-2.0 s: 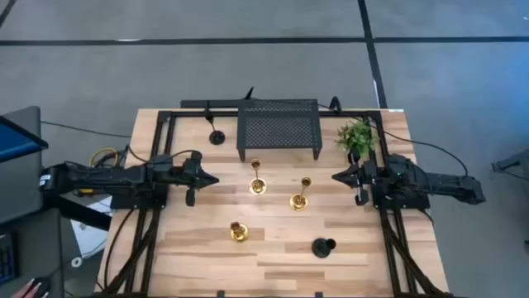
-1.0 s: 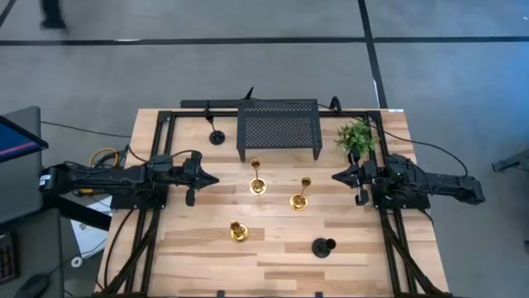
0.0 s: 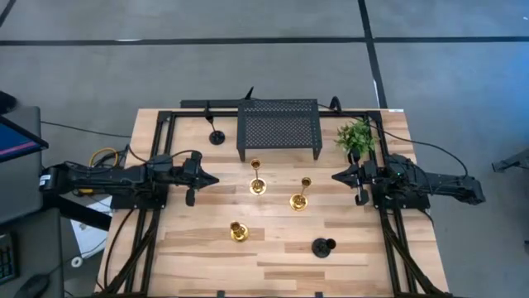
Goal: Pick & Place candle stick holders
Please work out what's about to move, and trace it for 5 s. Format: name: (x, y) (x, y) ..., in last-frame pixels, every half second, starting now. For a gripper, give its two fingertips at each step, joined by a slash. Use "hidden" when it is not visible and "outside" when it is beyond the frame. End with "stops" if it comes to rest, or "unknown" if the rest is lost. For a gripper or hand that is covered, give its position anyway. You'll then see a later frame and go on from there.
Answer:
robot's right gripper: (332, 177)/(332, 177) (332, 177)/(332, 177) (332, 177)/(332, 177) (332, 177)/(332, 177) (332, 177)/(332, 177) (332, 177)/(332, 177) (332, 177)/(332, 177) (330, 178)/(330, 178) (324, 180)/(324, 180) (319, 187)/(319, 184) (315, 191)/(313, 181)

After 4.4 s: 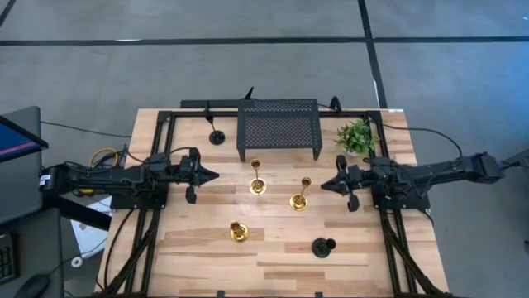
tall gold candlestick holder: (301, 195) (301, 195) (301, 195) (301, 195) (301, 195) (299, 186) (303, 152) (302, 114) (303, 93) (307, 88) (308, 88)
robot's right gripper: (321, 187)/(320, 186) (315, 189)/(314, 180) (304, 191)/(303, 183) (298, 193)/(297, 187) (298, 189)/(298, 189) (295, 181)/(295, 181) (302, 146)/(302, 146) (301, 104)/(301, 104) (300, 82)/(300, 82) (305, 77)/(305, 77) (306, 80)/(306, 80)

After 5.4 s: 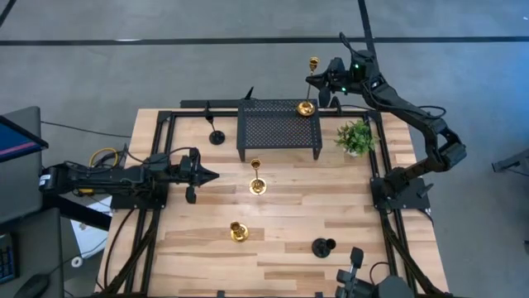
robot's right gripper: (306, 79)/(306, 79) (305, 79)/(305, 79) (299, 80)/(299, 80) (302, 80)/(302, 80) (304, 83)/(304, 83) (303, 85)/(305, 81) (310, 86)/(315, 76) (333, 105)/(335, 98) (340, 132)/(340, 132) (336, 153)/(336, 153) (327, 166)/(327, 166)

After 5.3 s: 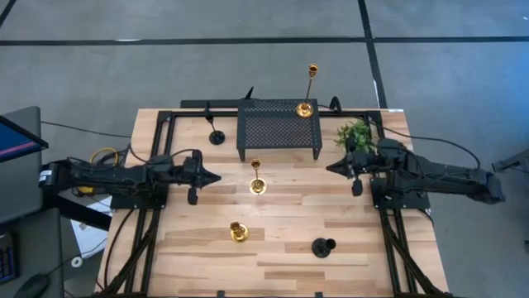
robot's left gripper: (221, 178)/(221, 179) (226, 181)/(226, 182) (242, 176)/(241, 183) (255, 173)/(254, 186) (256, 168)/(256, 181) (258, 166)/(258, 179) (258, 168)/(258, 177) (258, 169)/(258, 176) (258, 170)/(258, 175) stops

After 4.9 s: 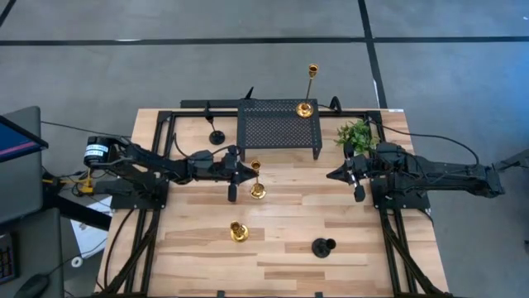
tall gold candlestick holder: (257, 181) (261, 180) (262, 172) (260, 139) (253, 108) (257, 95) stops
robot's left gripper: (258, 173)/(258, 174) (263, 170)/(263, 171) (263, 161)/(263, 162) (260, 126)/(260, 127) (252, 96)/(252, 96) (257, 84)/(257, 85) (256, 83)/(257, 84) (255, 82)/(258, 85) (252, 81)/(257, 87) (243, 88)/(249, 95) (226, 105)/(228, 108)

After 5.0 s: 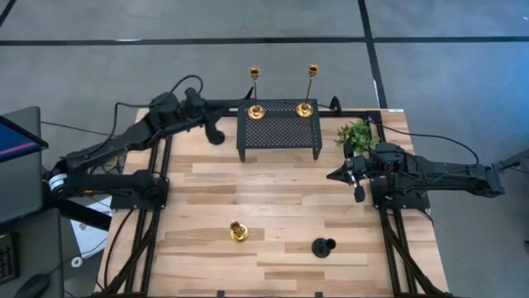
robot's left gripper: (226, 105)/(228, 108) (225, 135)/(225, 135) (224, 150)/(224, 150) (216, 144)/(216, 144) (208, 137)/(209, 137) (209, 130)/(216, 134) (208, 123)/(220, 128) (210, 120)/(222, 125) (212, 121)/(218, 123) (215, 122)/(216, 122) (218, 125)/(219, 125)

